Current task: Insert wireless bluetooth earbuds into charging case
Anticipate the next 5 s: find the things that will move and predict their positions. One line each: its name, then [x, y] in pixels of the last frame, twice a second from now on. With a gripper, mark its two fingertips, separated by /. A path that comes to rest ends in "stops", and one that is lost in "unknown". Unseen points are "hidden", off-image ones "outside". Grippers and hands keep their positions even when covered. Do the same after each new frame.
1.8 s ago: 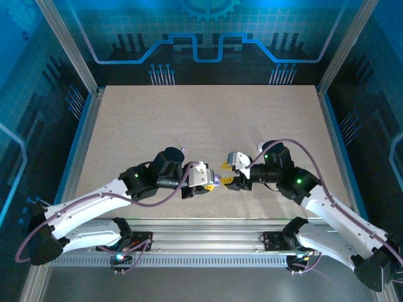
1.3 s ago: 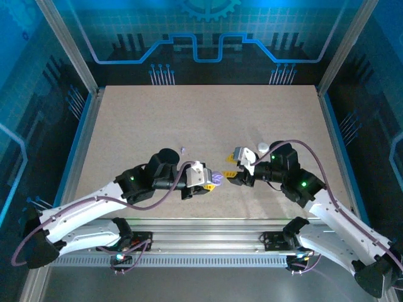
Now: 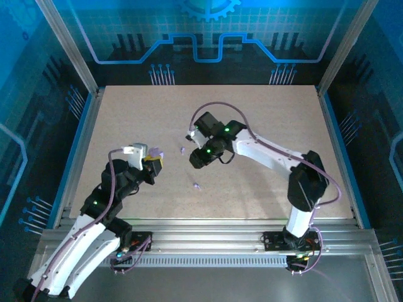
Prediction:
purple earbud charging case: [156, 155] [153, 160] [151, 163] [151, 163] [151, 164] [157, 165] [173, 168] [185, 169] [186, 167] [188, 164] [188, 162]
small purple earbud: [196, 186] [196, 186] [196, 186] hidden hidden hidden hidden hidden hidden [197, 160] [196, 160]
robot's left gripper: [155, 157]/[159, 159] [152, 164]/[156, 165] [151, 165]/[155, 166] [151, 165]/[155, 166] [151, 166]/[155, 167] [155, 166]/[159, 167] [172, 166]/[175, 168] [188, 172]/[190, 175] [192, 169]/[194, 173] [189, 165]/[191, 169] [187, 163]/[189, 167]
robot's right gripper: [196, 163]/[203, 159] [194, 179]/[200, 175] [195, 185]/[201, 181] [196, 187]/[202, 183] [199, 185]/[202, 182] [202, 176]/[204, 175] [204, 160]/[206, 159] [206, 153]/[207, 151] [202, 157]/[203, 156] [202, 159]/[203, 157] [202, 155]/[204, 154]

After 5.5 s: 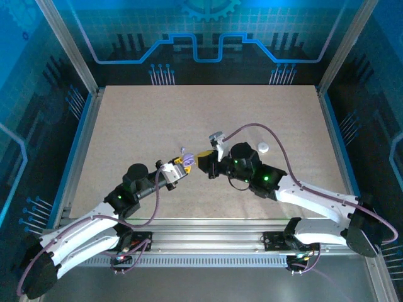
small purple earbud: [193, 159] [191, 157] [190, 157] [190, 157] [188, 156] [188, 156] [189, 155] [190, 155] [188, 154] stops
robot's right gripper: [198, 156]/[200, 155] [196, 155]/[198, 155] [195, 153]/[197, 153] [194, 154]/[196, 154] [193, 154]/[194, 153] [193, 154]/[195, 153] [196, 151]/[198, 151] [196, 151]/[198, 151] [194, 151]/[196, 151] stops

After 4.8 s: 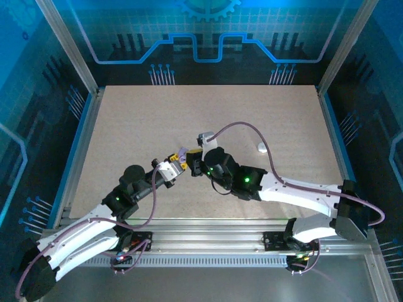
purple earbud charging case: [183, 155] [183, 155] [186, 155] [185, 155] [187, 158] [188, 161] [190, 163] [190, 162] [189, 161] [190, 159] [190, 157]
small purple earbud: [186, 154] [187, 154] [193, 153] [189, 154] [190, 156] [192, 158] [192, 160] [191, 158] stops
robot's left gripper: [182, 157]/[185, 161] [183, 156]/[186, 160] [185, 156]/[188, 160] [184, 156]/[187, 160] [186, 162]/[189, 166] [189, 165]/[191, 169] [190, 165]/[192, 169] [190, 164]/[192, 168] [190, 162]/[193, 166] [191, 161]/[194, 165] [192, 159]/[194, 163]
robot's right gripper: [191, 152]/[193, 151] [193, 151]/[196, 150] [199, 147]/[202, 147] [194, 149]/[197, 149] [204, 148]/[207, 146] [200, 157]/[201, 153] [195, 161]/[196, 158] stops

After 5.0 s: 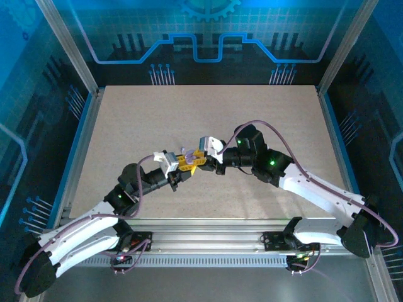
robot's right gripper: [195, 159]/[196, 155] [196, 162]/[198, 152] [200, 157]/[206, 146] [195, 158]/[206, 151] [192, 155]/[204, 150] [191, 153]/[203, 148] [197, 151]/[209, 147] [201, 150]/[213, 146] [203, 150]/[215, 147] [198, 155]/[209, 150] [198, 152]/[209, 147]

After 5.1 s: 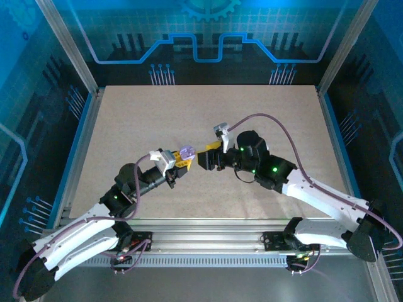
purple earbud charging case: [186, 154] [186, 154] [187, 159] [188, 163] [188, 165] [190, 168] [193, 168] [196, 167] [198, 166] [200, 165] [202, 165]
small purple earbud: [190, 154] [189, 154] [190, 159] [191, 163] [191, 164] [193, 168] hidden hidden hidden hidden hidden
robot's left gripper: [186, 155]/[189, 159] [186, 155]/[189, 159] [187, 160]/[189, 164] [188, 164]/[190, 169] [188, 166]/[190, 170] [190, 168]/[192, 173] [195, 172]/[196, 177] [198, 162]/[199, 167] [195, 166]/[197, 170] [198, 167]/[199, 171] [200, 167]/[202, 171]
robot's right gripper: [198, 152]/[209, 147] [198, 151]/[208, 146] [201, 152]/[210, 146] [201, 159]/[208, 153] [197, 162]/[205, 157] [210, 165]/[218, 158] [220, 172]/[225, 162] [219, 167]/[227, 164] [211, 166]/[219, 167] [206, 165]/[213, 166] [205, 164]/[213, 166]

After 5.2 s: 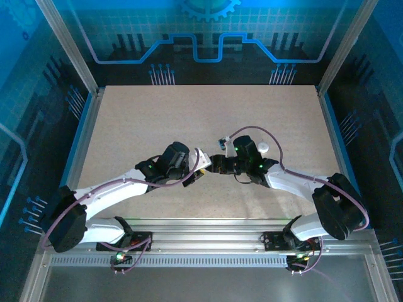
robot's right gripper: [205, 163]/[212, 165] [207, 161]/[214, 163] [208, 164]/[213, 165] [208, 164]/[210, 164] [210, 163]/[213, 164] [219, 164]/[222, 165] [221, 163]/[224, 163] [215, 163]/[218, 163] [213, 161]/[215, 161] [213, 160]/[215, 160] [214, 156]/[217, 157]

